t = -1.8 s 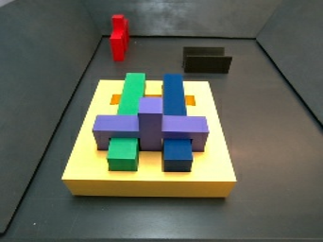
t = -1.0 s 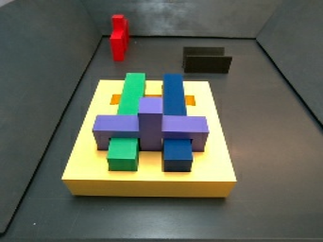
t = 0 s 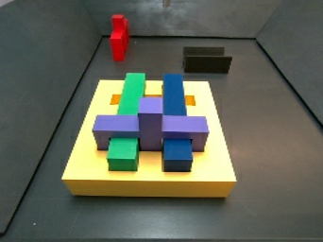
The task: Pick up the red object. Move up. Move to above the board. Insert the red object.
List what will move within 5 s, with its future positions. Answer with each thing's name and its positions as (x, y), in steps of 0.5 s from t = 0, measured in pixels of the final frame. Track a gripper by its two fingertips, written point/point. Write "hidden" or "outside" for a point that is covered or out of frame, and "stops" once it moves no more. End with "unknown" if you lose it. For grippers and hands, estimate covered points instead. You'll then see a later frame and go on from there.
red three-pronged block: (120, 37) (120, 37) (120, 37) (120, 37) (120, 37) (120, 37) (120, 37) (120, 36) (120, 32) (119, 27) (119, 24)
robot gripper: (167, 7)/(167, 1) (157, 12)/(157, 5) (143, 15)/(144, 8) (129, 19)/(131, 11) (119, 27)/(122, 18) (116, 32)/(119, 22) (118, 29)/(120, 23) (119, 26)/(120, 22) (119, 22)/(120, 18) (118, 17)/(119, 13) (117, 14)/(119, 10)

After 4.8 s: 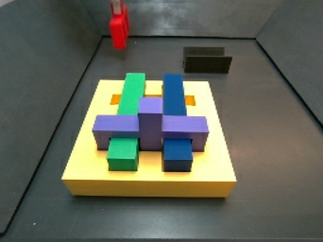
red three-pronged block: (119, 24) hidden hidden hidden (176, 1) (165, 0) (156, 0) (154, 5) (156, 24) (157, 44) (155, 56)
robot gripper: (117, 14)/(119, 10) outside outside outside outside outside outside outside outside (142, 30)/(170, 29) (141, 44)/(168, 43)

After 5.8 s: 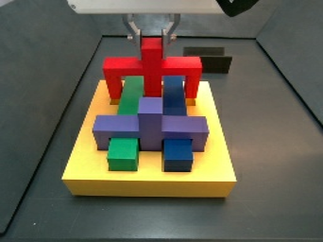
red three-pronged block: (152, 70) (151, 73) (151, 76) (152, 77) (154, 76) (154, 74) (151, 76) stops
robot gripper: (140, 59)/(165, 59) (139, 62)/(164, 62) (139, 66)/(163, 65) (141, 67)/(165, 67) (142, 65)/(167, 65) (143, 62)/(167, 63) (139, 65)/(164, 65) stops

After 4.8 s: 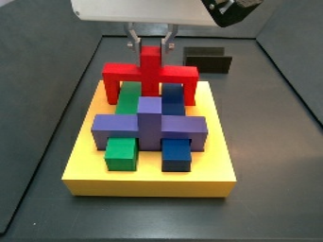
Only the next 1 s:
red three-pronged block: (150, 77) (150, 77) (152, 83)
robot gripper: (138, 66)/(163, 67) (139, 67)/(163, 67) (141, 73)/(165, 73)

